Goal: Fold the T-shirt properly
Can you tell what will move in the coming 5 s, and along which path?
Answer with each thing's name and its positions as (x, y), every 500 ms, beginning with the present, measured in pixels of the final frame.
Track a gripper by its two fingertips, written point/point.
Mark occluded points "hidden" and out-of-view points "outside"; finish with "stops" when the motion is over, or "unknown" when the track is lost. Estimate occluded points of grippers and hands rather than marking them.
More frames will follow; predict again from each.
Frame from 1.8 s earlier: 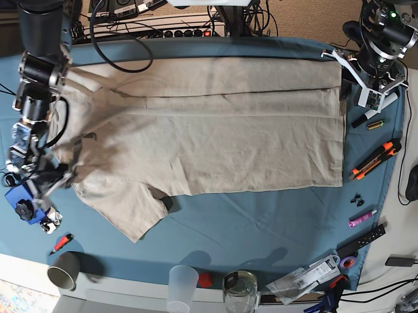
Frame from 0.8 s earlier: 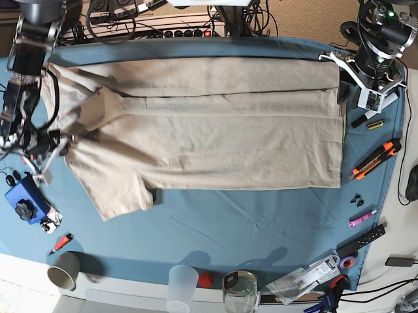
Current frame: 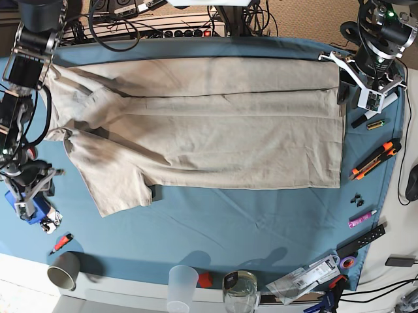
beige T-shirt: (192, 125) (192, 125) (192, 125) (192, 125) (192, 125) (192, 126) (191, 127) (189, 126) (190, 120) (190, 114) (189, 110)
robot's left gripper: (351, 108)/(339, 105) (350, 109)/(339, 106) (353, 126)/(340, 122) (338, 165)/(320, 159) (341, 187)/(325, 184) (332, 180)/(317, 178) (326, 177)/(325, 177) (332, 176)/(331, 176) (331, 174)/(329, 174) (329, 160)/(328, 159) (337, 145)/(336, 145)
robot's right gripper: (54, 186)/(44, 187) (85, 182)/(76, 181) (97, 183)/(89, 181) (97, 181)/(89, 180) (98, 180)/(89, 179) (98, 180)/(89, 179) (91, 178)/(91, 178) (74, 185)/(73, 185) (75, 189)/(75, 189) (58, 178)/(57, 178) (47, 147)/(46, 147)

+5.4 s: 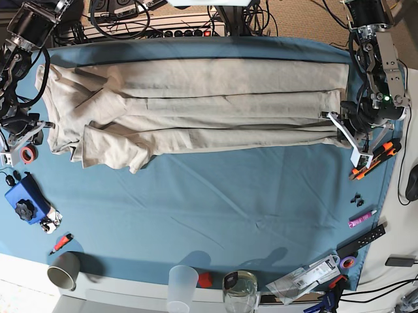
robot's right gripper: (43, 135)/(43, 135) (51, 143)/(42, 144) (80, 162)/(71, 164) (81, 156)/(71, 157) (89, 155)/(88, 155) (72, 182)/(71, 182) (74, 177)/(65, 178) (71, 188)/(62, 188) (90, 175)/(81, 176) (86, 173)/(85, 173) (82, 189)/(81, 189)

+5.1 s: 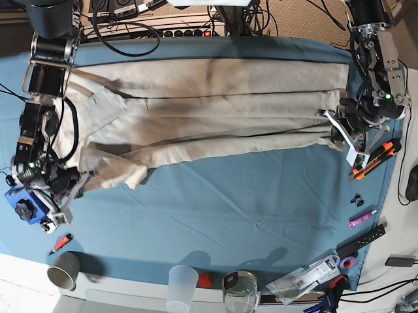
robot's left gripper: (333, 139)/(332, 139) (332, 130)/(331, 130) (332, 130)/(331, 130) (331, 119)/(330, 118) (330, 121)/(329, 121) stops
robot's right gripper: (81, 185)/(80, 185) (75, 152)/(75, 152) (47, 131)/(47, 131) (42, 109)/(41, 109) (46, 112)/(39, 113) (65, 113)/(55, 116) (66, 114)/(57, 116) (77, 109)/(69, 111) (75, 115)/(75, 115) (72, 123)/(72, 124) (69, 119)/(59, 122)

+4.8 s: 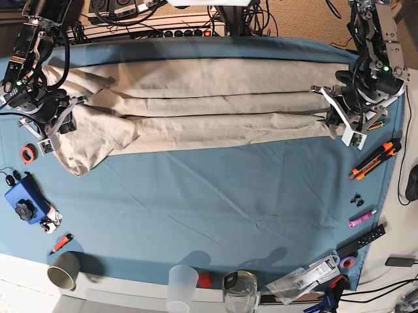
robot's right gripper: (74, 121)/(68, 123) (62, 119)/(52, 120) (71, 110)/(61, 110) (67, 110)/(67, 110) (79, 107)/(79, 108) (91, 103)/(84, 106) (60, 119)/(53, 119) (67, 112)/(59, 112) (76, 107)/(69, 107) (71, 111)/(71, 111) (68, 113)/(68, 113)

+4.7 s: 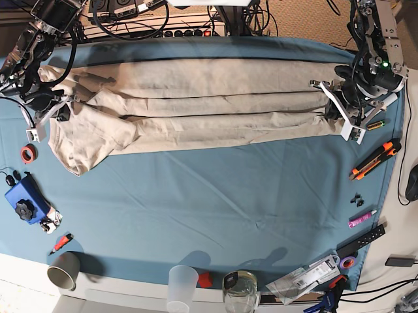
robot's right gripper: (69, 111)/(69, 111) (72, 112)/(64, 113) (71, 112)/(62, 113) (75, 107)/(66, 107) (83, 109)/(81, 109) (78, 108)/(76, 108) (68, 103)/(67, 103) (70, 102)/(61, 102) (76, 136)/(65, 138) (107, 143)/(96, 148) (99, 135)/(99, 135)

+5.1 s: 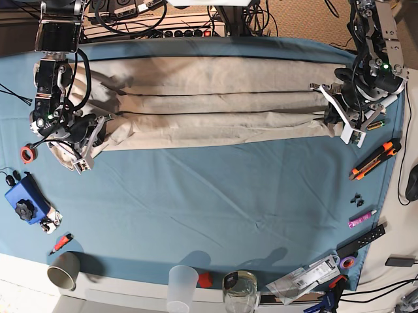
robot's left gripper: (326, 123)/(325, 122) (326, 123)/(325, 122) (326, 123)/(325, 122) (326, 123)/(325, 123) (326, 123)/(325, 123) (326, 123)/(325, 123) (325, 122)/(323, 122) (326, 105)/(325, 104) (333, 101)/(332, 101) (331, 87)/(329, 87) (323, 80)/(322, 80)
robot's right gripper: (99, 135)/(99, 135) (102, 146)/(102, 146) (104, 138)/(95, 143) (109, 131)/(101, 135) (104, 127)/(103, 128) (109, 122)/(109, 122) (109, 105)/(109, 105) (67, 102)/(67, 102) (55, 89)/(55, 89) (58, 90)/(57, 90) (61, 94)/(61, 94)

